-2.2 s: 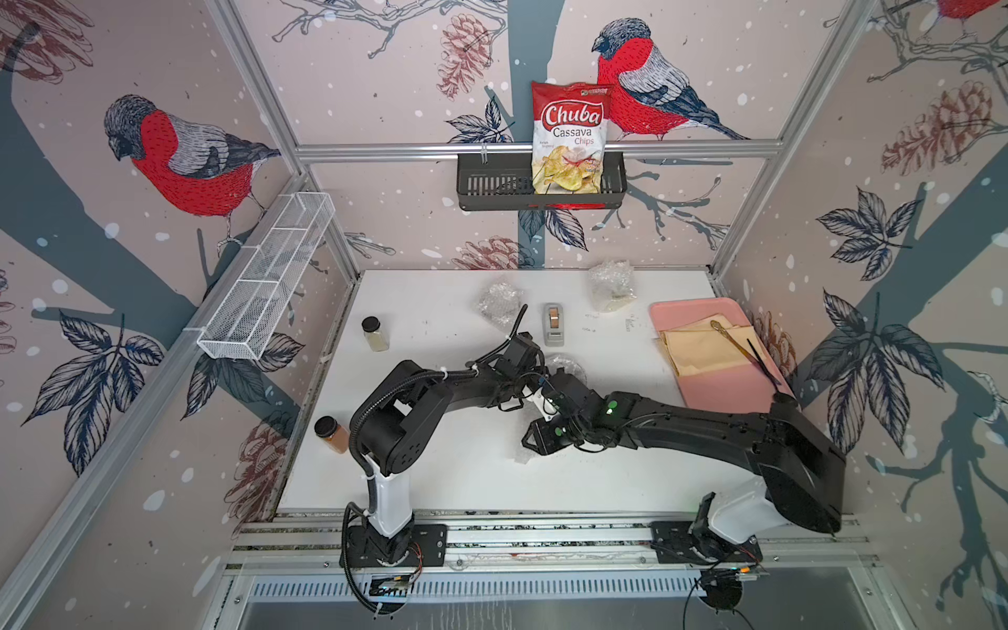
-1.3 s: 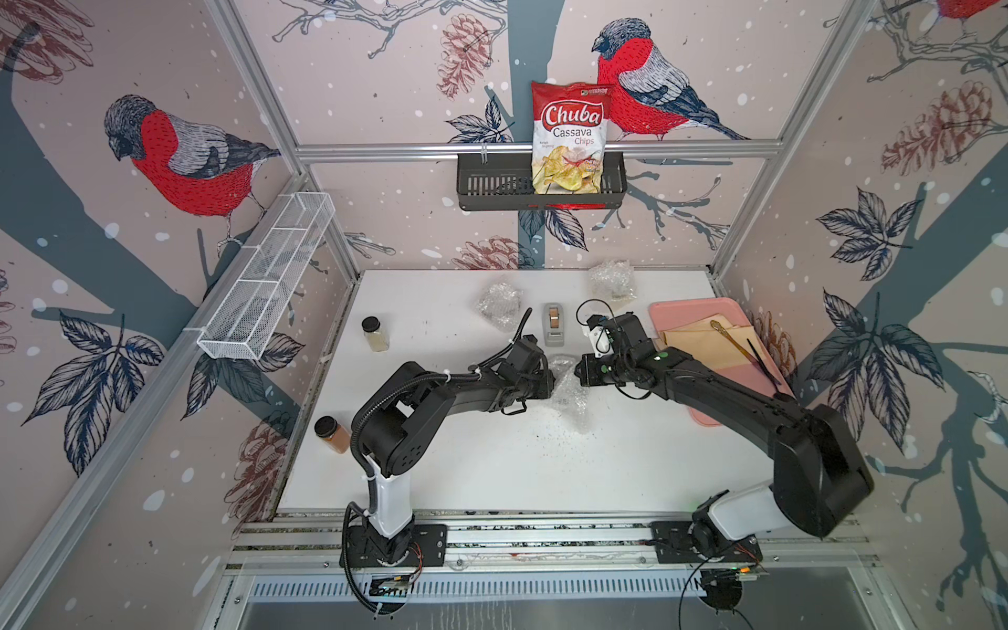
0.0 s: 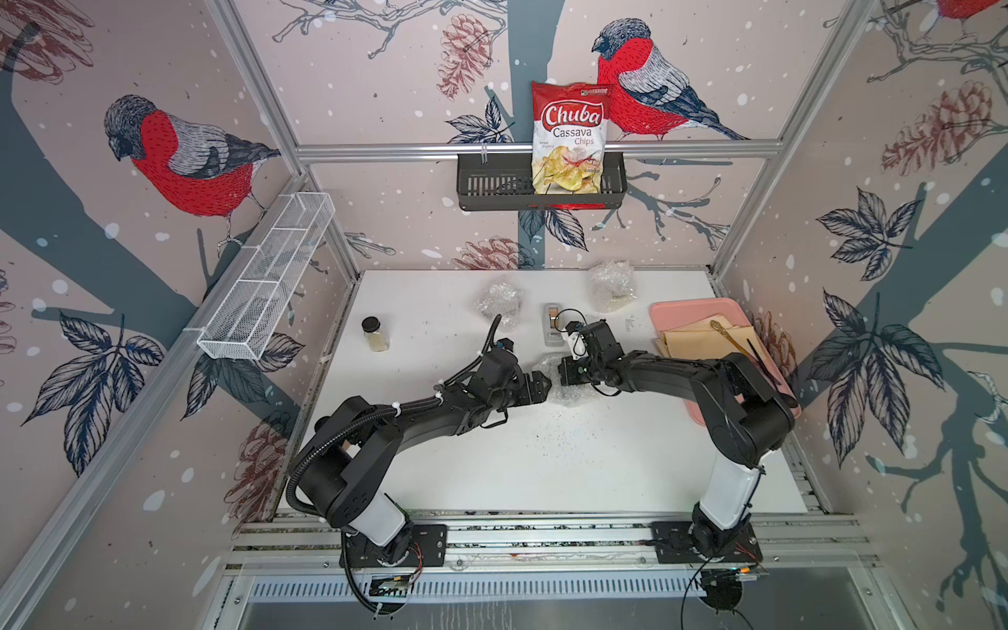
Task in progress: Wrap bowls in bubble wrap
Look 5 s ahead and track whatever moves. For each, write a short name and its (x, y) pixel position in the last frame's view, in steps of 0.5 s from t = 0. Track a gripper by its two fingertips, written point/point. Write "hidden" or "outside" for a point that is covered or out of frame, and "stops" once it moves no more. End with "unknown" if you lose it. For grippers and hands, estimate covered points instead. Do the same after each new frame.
bowl in clear bubble wrap: (559, 380) (558, 380) (557, 381) (558, 381) (558, 381) (558, 381) (558, 380) (555, 380) (543, 382) (535, 384) (528, 386)
robot's left gripper: (521, 388)/(550, 383) (533, 391)/(557, 386) (517, 375)/(542, 371) (523, 375)/(549, 374) (524, 355)/(544, 354) (558, 373)/(566, 373) (560, 379)/(568, 379) (558, 377)/(569, 377) (503, 388)/(531, 382) (505, 391)/(532, 383) (510, 394)/(529, 387)
robot's right gripper: (557, 373)/(557, 373) (558, 376)/(558, 376) (557, 382)/(557, 382) (569, 365)/(570, 365) (570, 373)/(571, 373) (568, 372)/(569, 372) (571, 359)/(586, 360) (568, 369)/(577, 369) (558, 374)/(564, 374) (541, 379)/(547, 378) (539, 373)/(550, 372)

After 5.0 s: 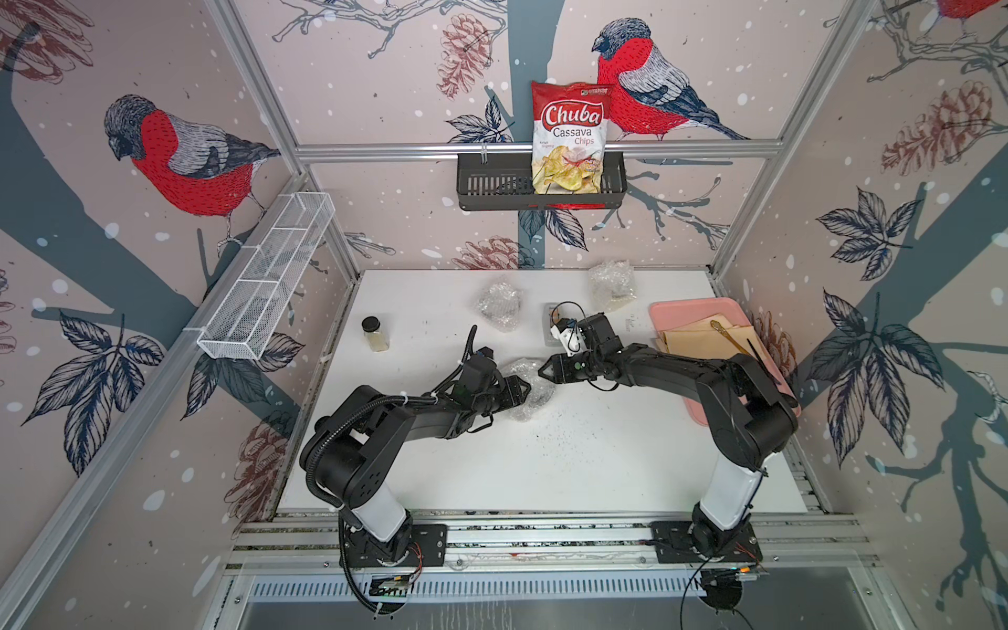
robot's right gripper: (539, 373)/(550, 372) (568, 328)/(575, 329) (552, 325)/(558, 326) (552, 328)/(558, 329) (548, 327)/(553, 329) (551, 328)/(552, 328) (552, 323)/(552, 324) (557, 345)/(557, 345) (558, 359)/(558, 360) (568, 362)/(568, 362) (570, 357)/(570, 357)

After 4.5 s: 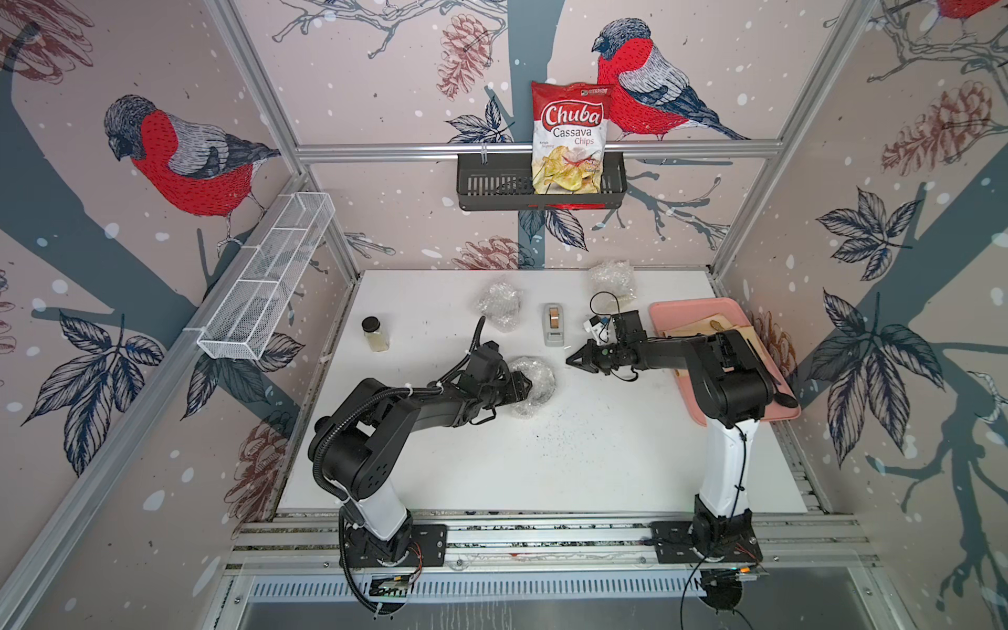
robot's left gripper: (510, 390)/(530, 384) (511, 384)/(532, 380) (510, 382)/(531, 379) (509, 383)/(530, 380) (508, 383)/(530, 380) (501, 371)/(525, 368) (499, 368)/(522, 365) (507, 377)/(528, 374) (513, 376)/(534, 373) (512, 371)/(536, 369) (498, 353)/(526, 350)
robot's right gripper: (568, 362)/(568, 362) (570, 357)/(570, 357) (545, 375)/(545, 375) (545, 389)/(546, 389) (548, 389)/(549, 389) (549, 389)/(549, 389) (552, 382)/(552, 382) (556, 358)/(556, 358) (550, 376)/(551, 376) stops

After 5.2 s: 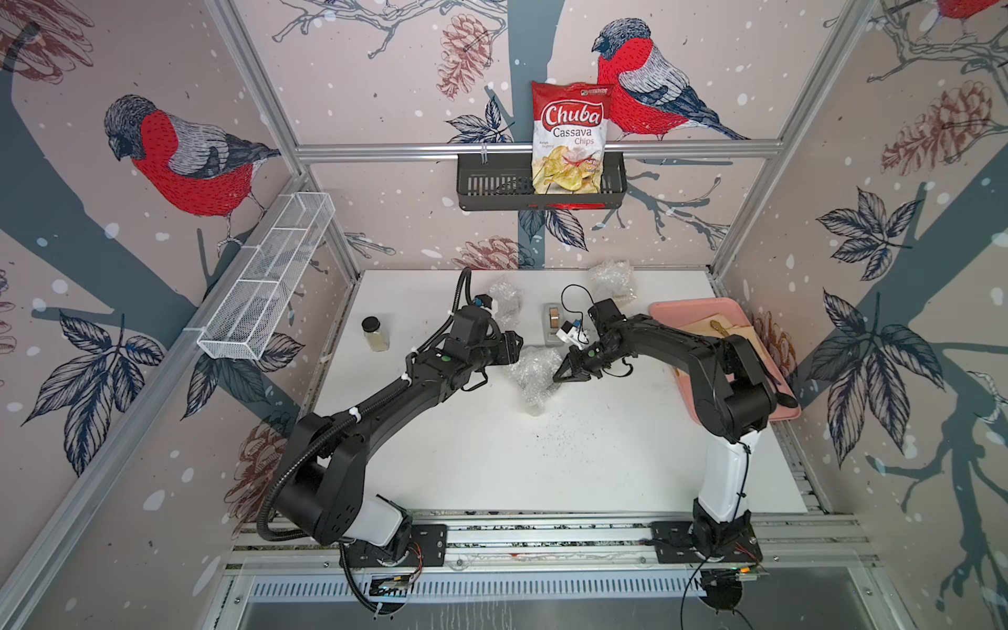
bowl in clear bubble wrap: (537, 378) (540, 378) (540, 378) (540, 375) (541, 375) (543, 375) (544, 375) (545, 375) (547, 375) (551, 374) (558, 371)
robot's left gripper: (500, 342)/(522, 341) (546, 359)/(547, 358) (553, 369)/(554, 369) (554, 366)/(555, 366) (554, 366)/(555, 366) (555, 366)/(556, 366) (558, 366)/(559, 366) (560, 367)/(561, 367) (559, 367)/(560, 367) (563, 366)/(564, 366) (546, 358)/(549, 358)
robot's right gripper: (553, 379)/(554, 380) (553, 380)/(554, 380) (554, 379)/(554, 379) (554, 375)/(554, 375) (560, 378)/(561, 379) (562, 378)/(563, 379) (570, 378)/(573, 379) (561, 370)/(574, 373) (556, 373)/(564, 376) (566, 374)/(567, 374) (574, 371)/(575, 372)

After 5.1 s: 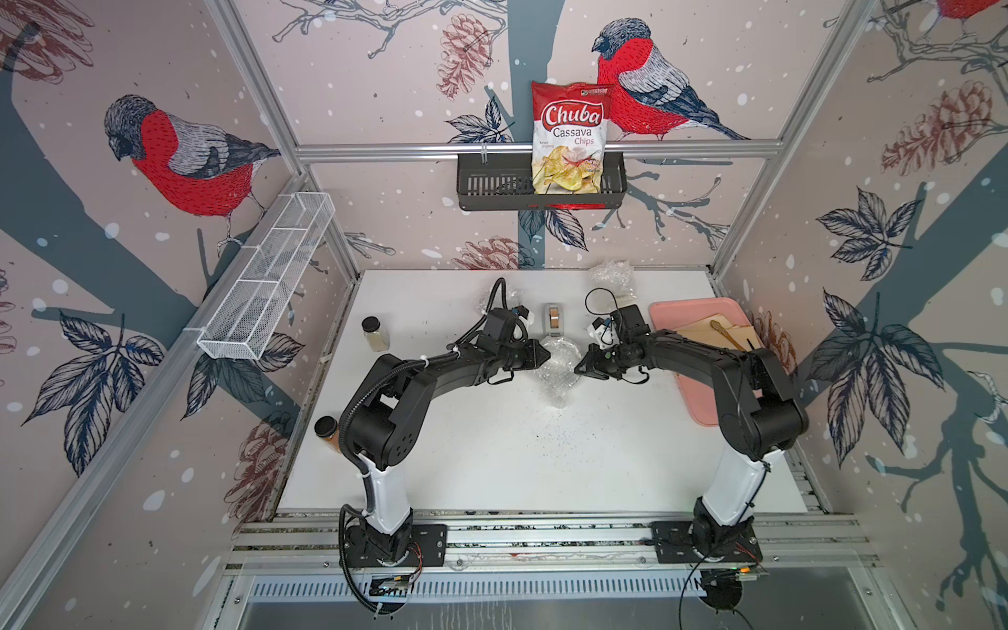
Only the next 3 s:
bowl in clear bubble wrap: (559, 370) (584, 361) (595, 358) stops
robot's left gripper: (545, 355)/(549, 355) (534, 351)/(543, 350) (503, 356)/(515, 354) (424, 354)/(444, 344) (363, 382)/(394, 360) (364, 379)/(399, 365) (389, 355)/(425, 350)
robot's right gripper: (576, 371)/(577, 371) (609, 365)/(611, 366) (616, 354)/(628, 362) (663, 327)/(684, 337) (710, 346)/(731, 363) (694, 359)/(720, 371) (685, 347)/(718, 360)

